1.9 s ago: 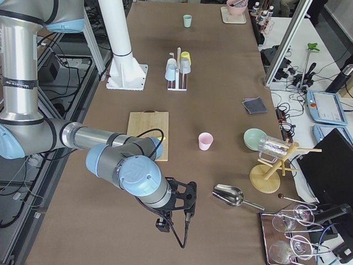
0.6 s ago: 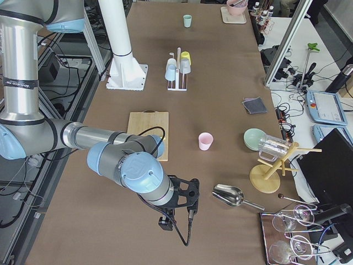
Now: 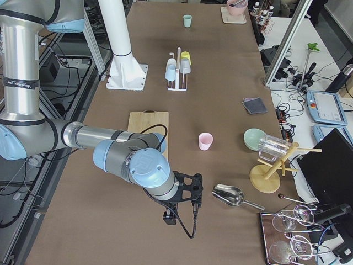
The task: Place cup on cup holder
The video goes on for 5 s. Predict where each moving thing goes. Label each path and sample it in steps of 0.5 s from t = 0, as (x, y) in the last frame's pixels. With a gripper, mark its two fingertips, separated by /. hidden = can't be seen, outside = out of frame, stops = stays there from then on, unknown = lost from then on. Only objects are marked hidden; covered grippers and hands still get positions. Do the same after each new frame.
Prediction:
robot's right gripper: (180, 190)/(177, 216) (182, 185)/(181, 211) (184, 182)/(184, 206) (192, 168)/(192, 192) (209, 146)/(211, 169) (206, 136)/(210, 157) (178, 115)/(181, 135) (184, 111)/(188, 130) (188, 110)/(193, 129) (198, 113)/(203, 133) (199, 118)/(204, 138)

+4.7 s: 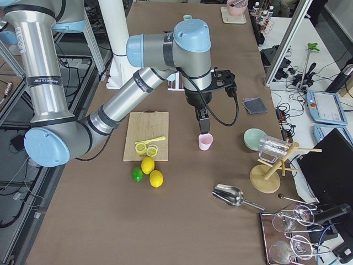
robot's left gripper: outside outside outside/(203, 3) (203, 1)/(196, 9) (199, 7)/(191, 14) (199, 11)/(190, 16) (198, 17)/(188, 20) (198, 21)/(188, 23) (196, 23)/(187, 23) (194, 24)/(185, 24) (191, 24)/(182, 24)
robot's right gripper: (200, 114)/(205, 133) (199, 124)/(203, 143) (193, 134)/(196, 155) (189, 152)/(190, 173) (198, 152)/(198, 172) (211, 143)/(215, 161) (215, 136)/(220, 152) (217, 130)/(223, 143) (214, 127)/(222, 139) (209, 127)/(219, 137) (207, 130)/(219, 140)

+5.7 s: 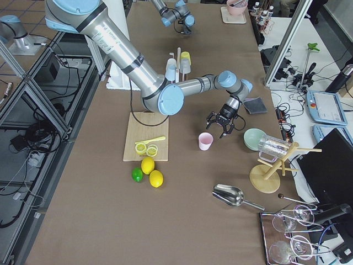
mint green cup: hidden hidden hidden hidden hidden hidden hidden hidden (209, 3) (210, 8) (211, 12)
robot's left gripper: (190, 24)/(181, 23) (189, 23)/(180, 23) (189, 22)/(180, 22) (188, 22)/(180, 22) (188, 21)/(181, 21) (194, 14)/(187, 15) (206, 7)/(199, 10) (211, 5)/(204, 9) (212, 2)/(206, 7) (213, 9)/(206, 14) (216, 17)/(209, 21)
robot's right gripper: (207, 130)/(219, 139) (206, 132)/(219, 140) (204, 133)/(217, 141) (203, 134)/(216, 142) (202, 134)/(215, 143) (201, 134)/(213, 143) (199, 135)/(212, 144) stops

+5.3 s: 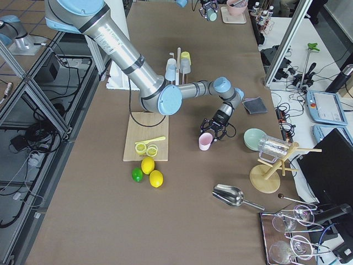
pink cup: (206, 141) (215, 133) (224, 125) (232, 116) (239, 105) (241, 97) (241, 90) (235, 84) (227, 78) (218, 72) (210, 64)
mint green cup: (211, 15) (204, 20) (198, 24) (189, 29) (177, 32) (173, 36) (172, 39) (172, 41) (172, 43) (172, 44) (172, 46)
robot's left gripper: (216, 18)/(209, 22) (215, 18)/(208, 23) (208, 26)/(200, 29) (190, 33)/(181, 35) (179, 33)/(170, 34) (176, 36)/(166, 37) (176, 39)/(166, 41) (173, 44)/(164, 45) (174, 44)/(164, 45) (177, 45)/(167, 46) (178, 47)/(168, 48)
robot's right gripper: (200, 138)/(210, 144) (205, 136)/(215, 142) (217, 125)/(227, 131) (228, 115)/(238, 122) (235, 104)/(245, 111) (235, 93)/(246, 98) (236, 87)/(247, 91) (228, 79)/(238, 82) (215, 72)/(225, 75) (212, 76)/(222, 79) (209, 70)/(219, 72)

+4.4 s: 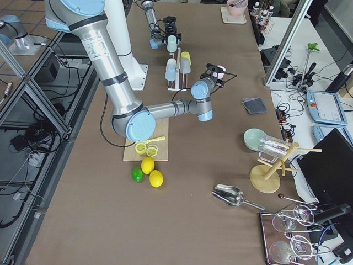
pink cup: (219, 73) (211, 65) (204, 57) (197, 56) (191, 57) (188, 58) (187, 60) (187, 61) (186, 66) (186, 69) (186, 70)
mint green cup: (172, 44) (172, 46) (172, 48) (171, 51) (171, 55) stops
robot's left gripper: (176, 44)/(167, 45) (178, 47)/(168, 48) (177, 49)/(167, 50) (176, 50)/(166, 51) (177, 49)/(164, 51) (178, 47)/(165, 48) (181, 40)/(168, 42) (186, 32)/(173, 35) (194, 28)/(183, 32) (198, 25)/(187, 29) (195, 25)/(186, 29)
robot's right gripper: (212, 75)/(222, 79) (210, 71)/(220, 74) (199, 60)/(208, 62) (191, 58)/(201, 60) (185, 61)/(195, 62) (182, 62)/(192, 63) (181, 64)/(191, 65) (182, 64)/(192, 65) (180, 65)/(194, 67) (183, 67)/(197, 69) (194, 84)/(208, 88)

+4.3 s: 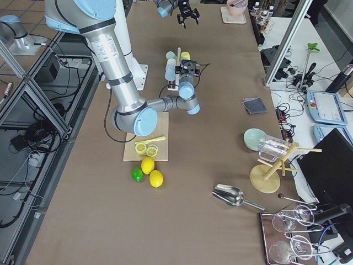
robot's left gripper: (197, 25)/(186, 30) (198, 26)/(188, 30) (192, 22)/(185, 26) (191, 11)/(186, 16) (191, 0)/(191, 4) outside outside outside outside stops
robot's right gripper: (182, 65)/(195, 67) (188, 74)/(201, 77) (204, 98)/(216, 107) (216, 128)/(221, 143) (220, 149)/(218, 165) (220, 158)/(217, 175) (214, 173)/(210, 193) (210, 178)/(207, 198) (213, 174)/(210, 195) (216, 172)/(215, 193) (216, 173)/(215, 194)

